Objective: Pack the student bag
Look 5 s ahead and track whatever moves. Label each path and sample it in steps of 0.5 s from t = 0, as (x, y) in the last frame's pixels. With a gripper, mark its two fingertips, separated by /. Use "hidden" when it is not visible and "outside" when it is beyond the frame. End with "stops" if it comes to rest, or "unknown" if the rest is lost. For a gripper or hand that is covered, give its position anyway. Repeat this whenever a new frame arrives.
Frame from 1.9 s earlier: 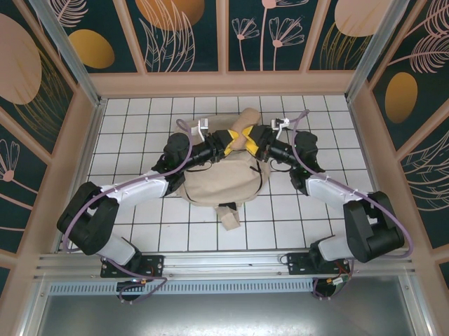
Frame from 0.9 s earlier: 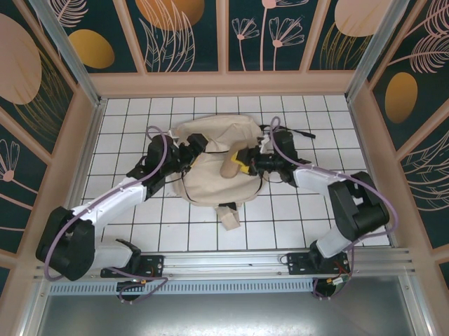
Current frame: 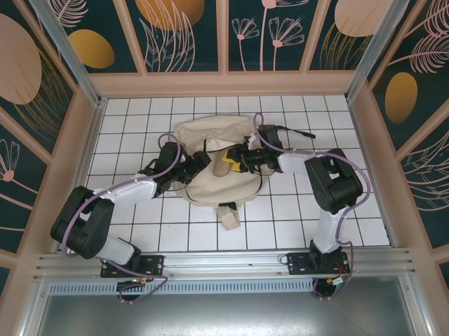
tan glasses case: (224, 162) (227, 164) (227, 166) (225, 167) (223, 161) (219, 153) (217, 150) (216, 150) (213, 150) stops
beige backpack: (221, 162) (221, 162) (221, 162) (221, 162) (221, 162) (217, 156) stops
robot's left gripper: (198, 171)/(209, 160) (199, 173)/(209, 163) (199, 173)/(209, 163) (198, 175)/(208, 166) (198, 176)/(208, 167) (197, 175)/(206, 167) (193, 160)/(203, 153) (183, 148)/(194, 141) (186, 154)/(196, 149) stops
robot's right gripper: (224, 159)/(227, 164) (223, 152)/(230, 164) (228, 166)/(240, 174) (223, 181)/(233, 183) (223, 166)/(232, 168) (219, 150)/(226, 154) (224, 150)/(233, 155) (222, 146)/(229, 151) (217, 143)/(223, 147) (215, 145)/(226, 148) (212, 168)/(223, 168)

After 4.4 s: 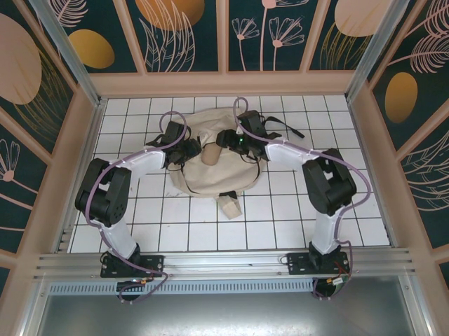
robot's left gripper: (187, 155)/(196, 149) (188, 155)/(197, 150) (188, 156)/(196, 151) (188, 156)/(196, 152) (189, 156)/(197, 151) (190, 156)/(198, 152) (189, 156)/(198, 151) (170, 155)/(182, 146) (172, 156)/(183, 148) (179, 157)/(188, 149) (179, 158)/(188, 150)
robot's right gripper: (218, 141)/(228, 145) (212, 167)/(224, 167) (214, 163)/(226, 162) (212, 150)/(224, 151) (223, 145)/(226, 146) (218, 145)/(219, 146) (209, 140)/(217, 143) (251, 146)/(265, 154) (255, 168)/(259, 171) (275, 182)/(281, 186) (254, 168)/(261, 172)

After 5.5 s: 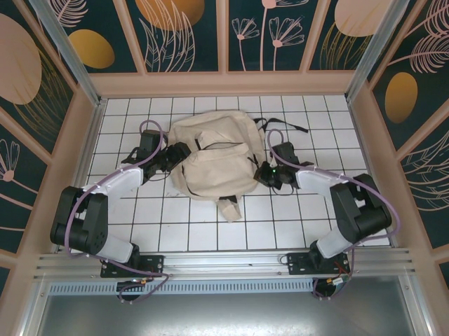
beige backpack: (216, 156) (219, 159) (223, 162) stops
robot's left gripper: (179, 159)/(188, 151) (178, 158)/(187, 151) (179, 169)/(186, 162) (182, 168)/(188, 161) (178, 169)/(185, 163) (177, 170)/(184, 163) (177, 169)/(184, 162) (191, 163)/(197, 155) (197, 161)/(202, 153) (199, 161)/(202, 156) (200, 159)/(200, 159)
robot's right gripper: (256, 178)/(257, 178) (262, 171)/(273, 176) (209, 154)/(220, 152) (201, 145)/(209, 143) (201, 151)/(209, 149) (205, 151)/(209, 149) (209, 149)/(210, 149) (213, 145)/(213, 145) (214, 147)/(214, 147) (213, 147)/(213, 147) (218, 148)/(218, 148)

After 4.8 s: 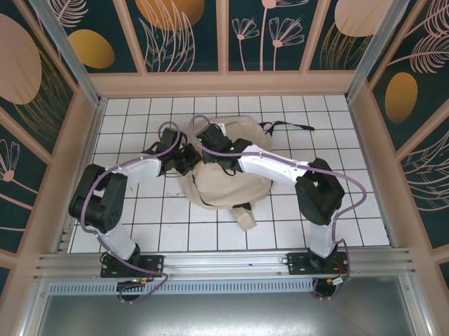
robot's left gripper: (201, 160)/(201, 160) (199, 157)/(200, 156) (199, 164)/(206, 160) (204, 164)/(206, 162) (200, 162)/(200, 162) (198, 160)/(198, 160) (199, 160)/(199, 160) (197, 161)/(197, 161) (195, 161)/(195, 161) (193, 151)/(194, 151) (178, 146)/(191, 138)
robot's right gripper: (214, 149)/(214, 149) (223, 145)/(223, 145) (225, 143)/(225, 143) (223, 145)/(223, 145) (231, 143)/(231, 143) (250, 139)/(250, 139) (264, 139)/(264, 139) (261, 138)/(261, 138) (264, 140)/(264, 140) (260, 134)/(260, 134) (251, 124)/(268, 129)

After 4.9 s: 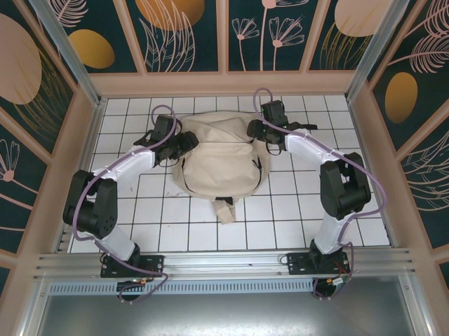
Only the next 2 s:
robot's left gripper: (184, 148)/(194, 141) (130, 130)/(152, 117) (100, 166)/(123, 150) (107, 163)/(131, 153) (115, 160)/(139, 153)
robot's right gripper: (252, 129)/(264, 133) (296, 95)/(322, 106) (337, 143)/(359, 159) (320, 148)/(344, 158) (308, 149)/(332, 155)

